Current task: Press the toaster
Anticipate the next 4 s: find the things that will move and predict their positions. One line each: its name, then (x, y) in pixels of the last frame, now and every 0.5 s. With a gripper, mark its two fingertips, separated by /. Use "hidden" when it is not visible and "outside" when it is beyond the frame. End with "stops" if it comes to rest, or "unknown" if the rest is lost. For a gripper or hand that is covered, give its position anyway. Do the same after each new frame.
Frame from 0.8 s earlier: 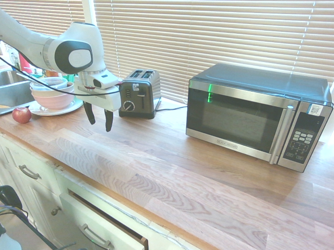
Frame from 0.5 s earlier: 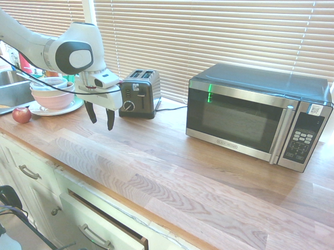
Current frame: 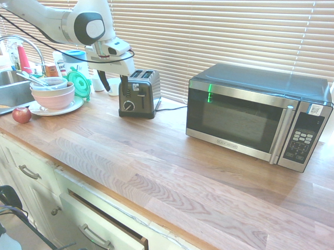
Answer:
toaster lever: (141, 95) (141, 95) (141, 95) (141, 95) (141, 95) (141, 95) (144, 95) (145, 98) (146, 102)
gripper: (126, 93)/(110, 89) (141, 86)/(126, 82) (146, 87)/(130, 84) (146, 87)/(133, 85) (143, 90)/(138, 88) (140, 88)/(139, 88) (144, 89)/(144, 89) (147, 93)/(147, 93) (147, 99)/(147, 99)

